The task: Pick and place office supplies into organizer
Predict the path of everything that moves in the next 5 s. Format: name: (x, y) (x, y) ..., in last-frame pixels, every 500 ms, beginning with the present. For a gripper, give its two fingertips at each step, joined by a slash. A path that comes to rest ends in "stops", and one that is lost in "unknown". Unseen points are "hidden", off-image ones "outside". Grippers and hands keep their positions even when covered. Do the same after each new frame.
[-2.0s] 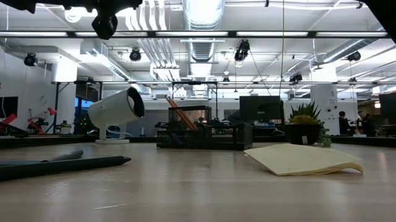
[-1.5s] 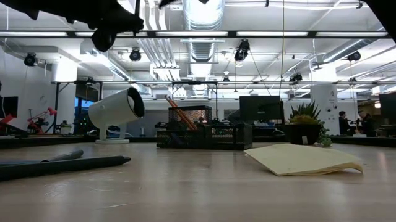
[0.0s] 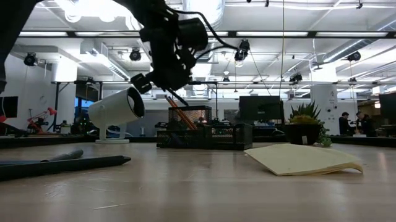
black mesh desk organizer: (204, 129) (204, 129) (208, 129) (213, 129) stops
thin dark pen: (173, 93) (178, 99) (181, 106) (185, 112) stops
black pointed pen: (62, 166) (62, 166) (62, 166) (62, 166) (62, 166) (62, 166) (62, 166) (62, 166) (64, 166) (69, 154) (93, 123)
gray marker with black cap: (60, 158) (60, 158) (60, 158) (60, 158) (60, 158) (60, 158) (60, 158) (60, 158) (64, 157) (74, 157) (80, 156)
robot's left gripper: (165, 89)/(164, 89) (171, 93)/(169, 94) (174, 93)/(171, 95) (179, 83)/(175, 87) (148, 68)/(145, 72) (96, 66)/(94, 62) (58, 64)/(53, 57) (58, 68)/(54, 61) (57, 70)/(53, 64) (69, 63)/(66, 56) (91, 40)/(90, 35)
robot's right gripper: (235, 0)/(245, 2) outside/(245, 1) outside/(245, 1) (236, 1)/(245, 3) (231, 17)/(236, 21) (177, 66)/(172, 71) (114, 130)/(110, 130) (121, 169)/(114, 164) (124, 181)/(123, 180) (129, 168)/(128, 167) (123, 129)/(124, 129)

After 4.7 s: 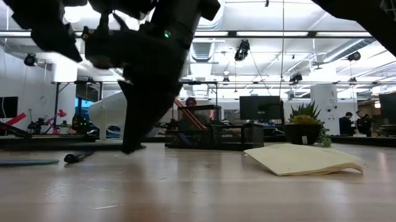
black pointed pen: (71, 146) (108, 107) (138, 66) (153, 62) (154, 61) (155, 62) (155, 62) (156, 61) (160, 72) (172, 73) (184, 87)
robot's left gripper: (81, 52)/(78, 45) (81, 47)/(81, 43) (86, 50)/(89, 40) (118, 46)/(120, 31) (131, 58)/(132, 43) (139, 55)/(138, 38) (139, 56)/(136, 42) (145, 57)/(144, 53) (149, 61)/(149, 60) (160, 56)/(160, 55) (176, 74)/(176, 74)
robot's right gripper: (129, 150)/(129, 150) (129, 113)/(130, 113) (152, 75)/(153, 75) (171, 69)/(172, 69) (172, 69)/(173, 69) (173, 69)/(174, 69) (173, 70)/(174, 70) (173, 71)/(174, 71) (183, 73)/(189, 71) (238, 59)/(245, 58) (265, 59)/(270, 59)

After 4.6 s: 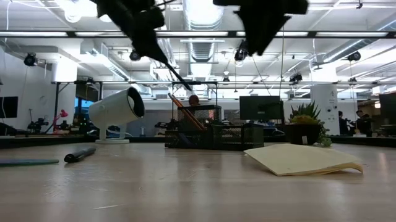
black pointed pen: (175, 73) (186, 90) (190, 111) (187, 114) stops
gray marker with black cap: (80, 155) (80, 155) (80, 155) (80, 155) (80, 155) (80, 155) (80, 155) (82, 155) (95, 154) (123, 145) (152, 111)
robot's left gripper: (163, 60)/(163, 59) (181, 78)/(181, 78) (189, 98)/(189, 98) (190, 96)/(189, 95) (144, 69)/(141, 63) (104, 101)/(88, 101) (110, 125)/(90, 127) (103, 141)/(86, 142) (100, 150)/(93, 151) (112, 147)/(111, 147) (133, 113)/(132, 113)
robot's right gripper: (251, 57)/(257, 56) (262, 60)/(267, 60) (252, 65)/(256, 65) (239, 70)/(242, 70) (209, 75)/(211, 77) (192, 70)/(193, 73) (204, 68)/(205, 76) (205, 69)/(205, 76) (207, 71)/(207, 78) (221, 85)/(220, 89) (200, 82)/(201, 88)

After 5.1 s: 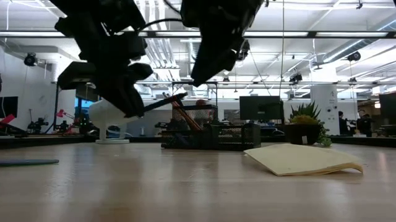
gray marker with black cap: (158, 104) (163, 103) (169, 101) (170, 97) (170, 95) (171, 94) (171, 93) (175, 95) (186, 94) (205, 84) (204, 95)
robot's left gripper: (137, 108)/(137, 108) (152, 98)/(152, 98) (150, 100)/(149, 100) (152, 98)/(152, 98) (157, 92)/(157, 92) (160, 89)/(160, 89) (160, 91)/(159, 91) (160, 92)/(160, 92) (163, 89)/(159, 95) (157, 85)/(155, 89) (149, 78)/(149, 76)
robot's right gripper: (194, 79)/(195, 85) (187, 80)/(193, 85) (198, 81)/(203, 84) (199, 86)/(203, 88) (195, 90)/(200, 91) (193, 90)/(197, 91) (193, 89)/(196, 90) (194, 91)/(196, 92) (204, 95)/(205, 95) (227, 79)/(227, 79) (231, 94)/(231, 94)

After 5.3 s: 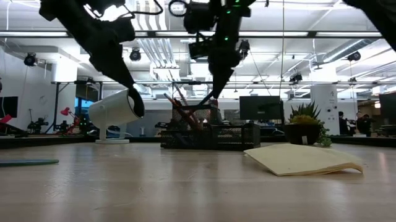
gray marker with black cap: (200, 104) (206, 111) stops
purple-handled scissors: (12, 163) (12, 163) (12, 163) (12, 163) (11, 163) (11, 163) (10, 153) (19, 97) (39, 38) (65, 36) (90, 34)
robot's left gripper: (135, 82)/(136, 78) (110, 79)/(110, 71) (53, 83)/(37, 67) outside outside outside outside outside (20, 39)/(13, 39) (74, 40)/(71, 43) (98, 29)/(96, 33)
robot's right gripper: (215, 98)/(215, 98) (204, 88)/(204, 88) (171, 65)/(168, 69) (137, 56)/(139, 63) (121, 45)/(128, 52) (120, 44)/(128, 52) (121, 43)/(132, 51) (144, 53)/(159, 55) outside/(116, 15) (103, 3)/(119, 22) (112, 28)/(126, 40)

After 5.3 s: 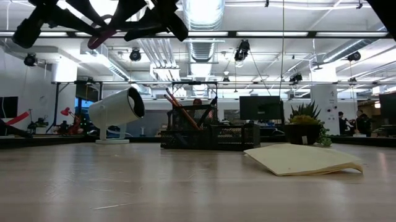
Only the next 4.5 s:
purple-handled scissors: (105, 33) (131, 38) (155, 49) (175, 74) (189, 89) (190, 100) (188, 106) stops
robot's left gripper: (105, 27)/(103, 31) (108, 26)/(104, 34) (92, 28)/(92, 31) (85, 31)/(88, 28) (84, 38)/(87, 36) (84, 39)/(87, 38) (84, 39)/(87, 38) (84, 40)/(87, 35) outside outside
robot's right gripper: (113, 29)/(125, 39) (126, 45)/(127, 46) (155, 48)/(157, 49) (173, 72)/(175, 72) (182, 83)/(183, 83) (188, 96)/(190, 96) (179, 96)/(188, 95) (159, 37)/(173, 40) (218, 2)/(222, 12) (243, 50)/(245, 58)

